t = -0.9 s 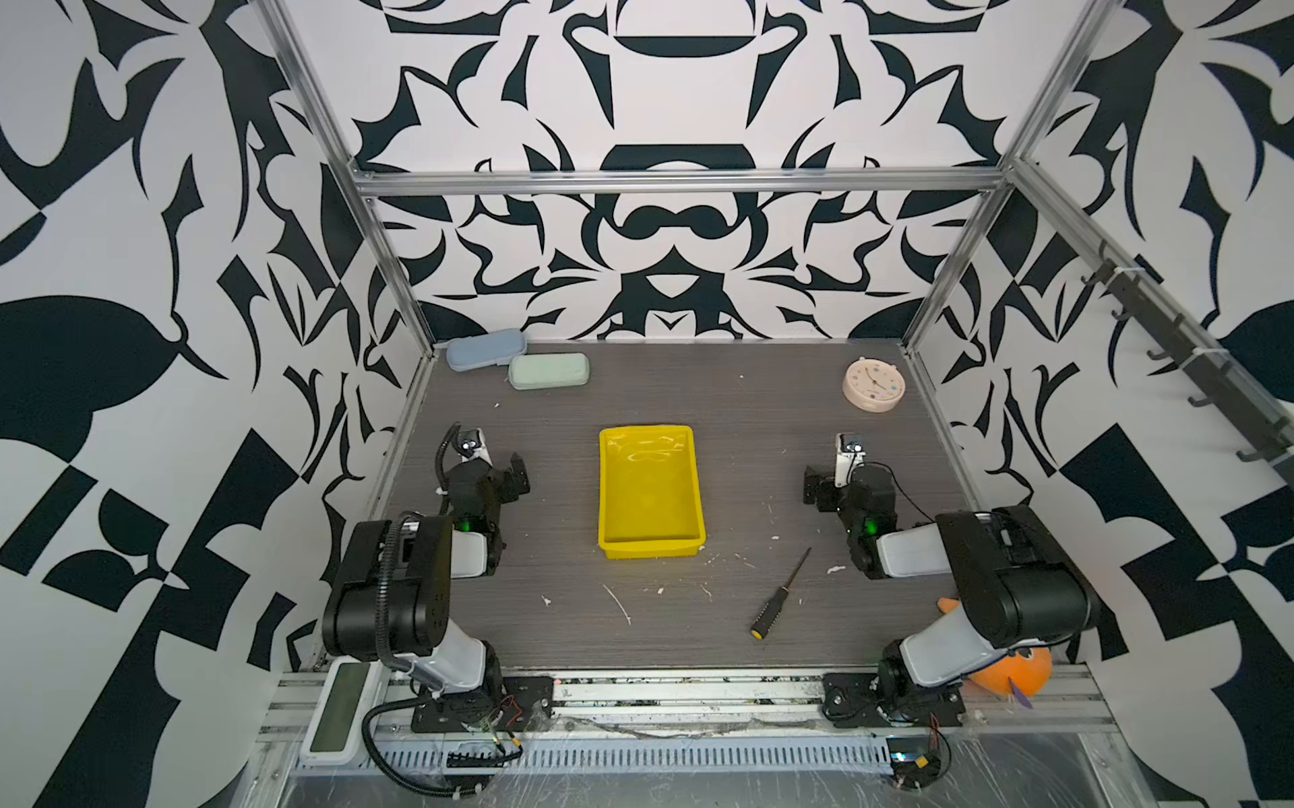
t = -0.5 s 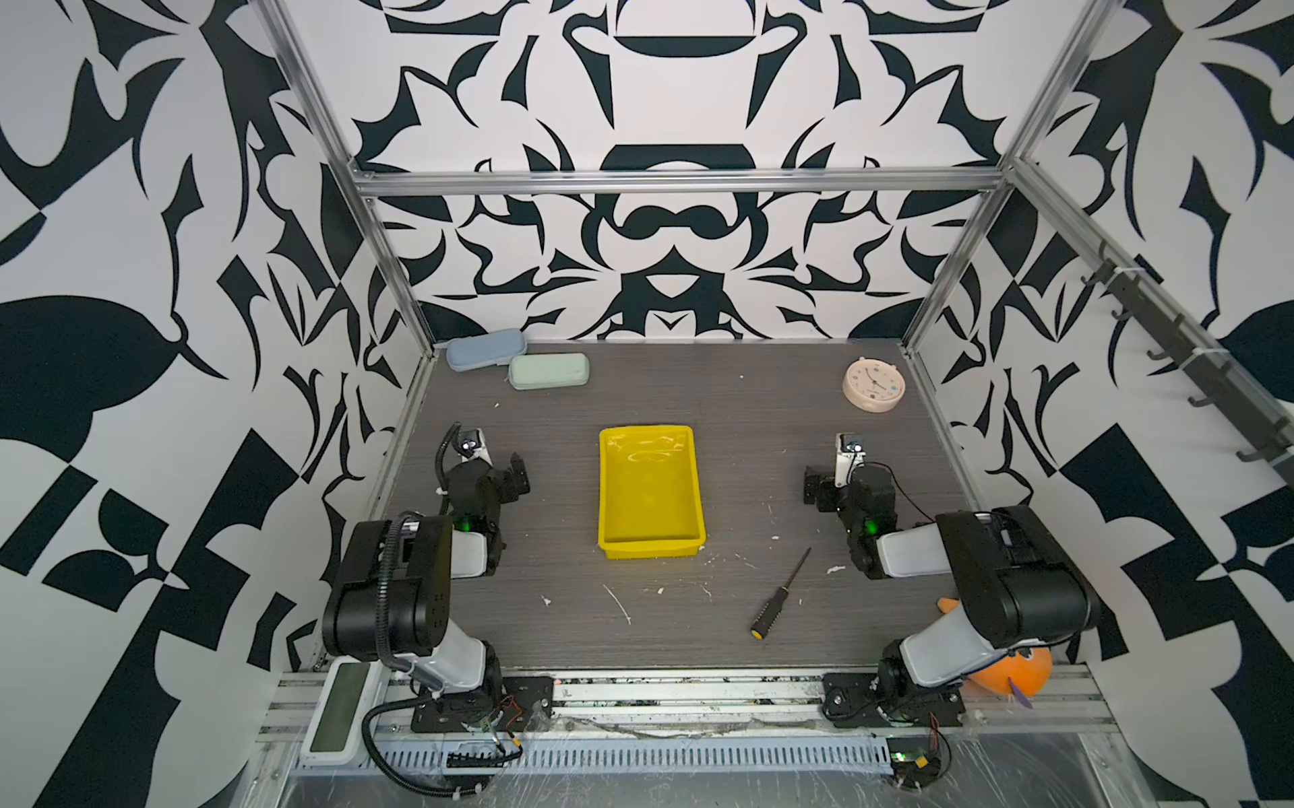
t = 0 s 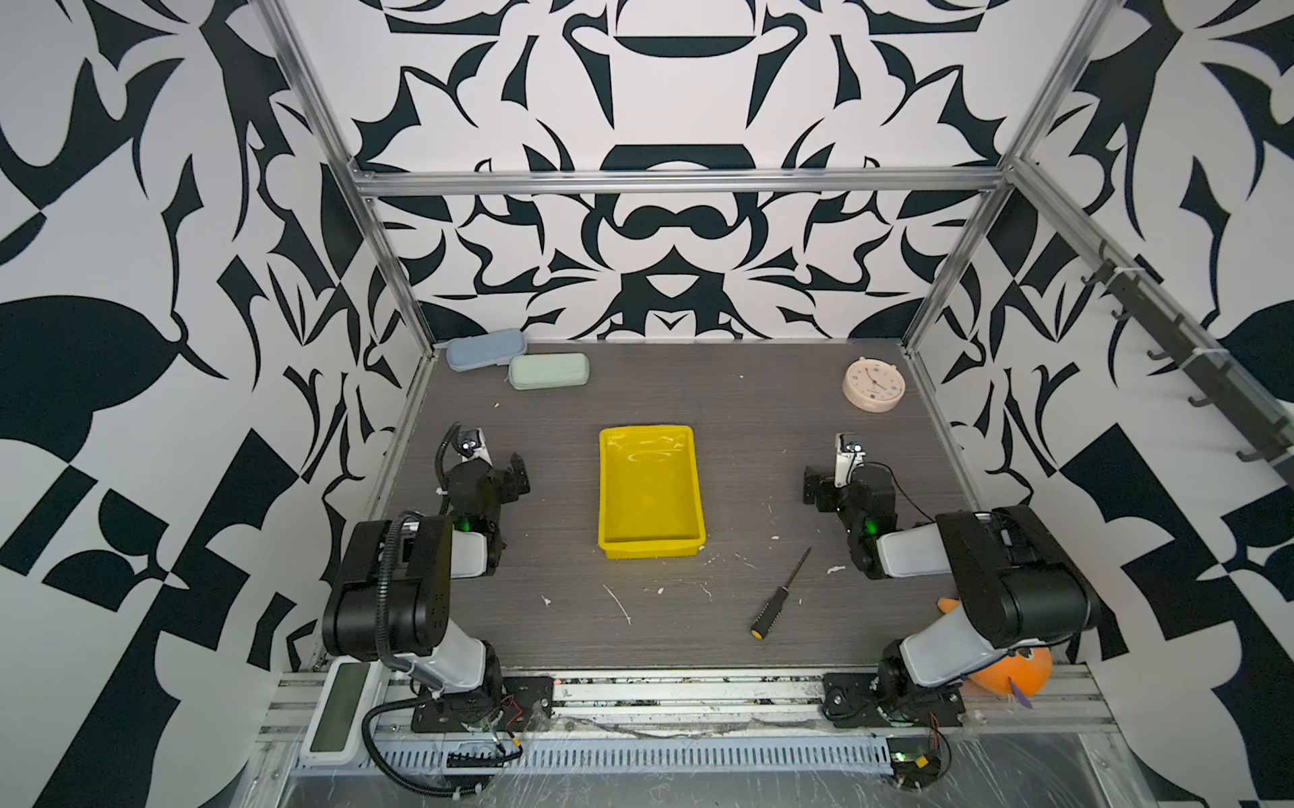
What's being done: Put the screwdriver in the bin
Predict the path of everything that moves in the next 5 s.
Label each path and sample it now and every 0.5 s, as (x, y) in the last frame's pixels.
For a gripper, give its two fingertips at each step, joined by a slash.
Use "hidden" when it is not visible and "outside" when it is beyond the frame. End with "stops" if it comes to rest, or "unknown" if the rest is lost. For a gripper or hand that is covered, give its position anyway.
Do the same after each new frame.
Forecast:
black and yellow screwdriver: (780, 594) (780, 594) (780, 594) (780, 594) (780, 594) (776, 589) (773, 585) hidden (657, 469) (661, 483) (661, 491)
left gripper: (516, 454)/(524, 469) (516, 454)/(524, 469) (516, 454)/(524, 469) (520, 454)/(529, 469) (522, 454)/(530, 469) (517, 442)/(525, 457) (533, 432)/(538, 448) (549, 430)/(554, 444) (567, 433)/(566, 447) (586, 440)/(580, 454) (586, 438)/(580, 452)
right gripper: (807, 481)/(811, 467) (827, 471)/(834, 452) (861, 492)/(876, 469) (805, 543)/(821, 519) (764, 586)/(788, 594) (752, 600)/(775, 615) (747, 600)/(768, 613) (710, 539)/(730, 551) (652, 494)/(671, 503) (639, 499)/(659, 505) (635, 497)/(667, 503)

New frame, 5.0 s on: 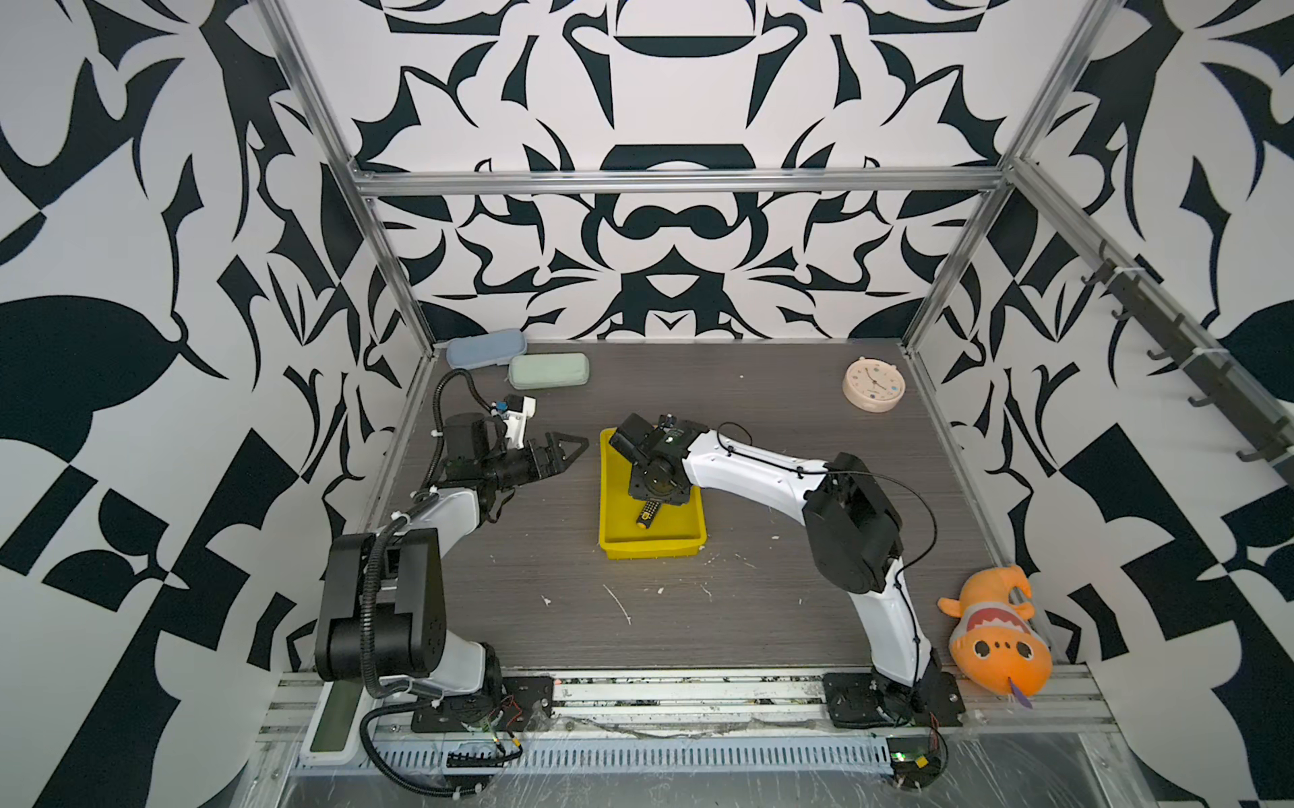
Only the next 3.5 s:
left gripper: (586, 438)/(580, 452) (585, 437)/(579, 451) (578, 436)/(574, 450) (524, 433)/(531, 449) (498, 436)/(508, 452) (497, 440)/(507, 457) (499, 443)/(509, 459) (513, 449)/(521, 465)
right gripper: (635, 497)/(667, 503) (756, 444)/(774, 433) (827, 482)/(835, 464) (828, 483)/(834, 467) (811, 485)/(817, 470) (801, 487)/(807, 472) stops

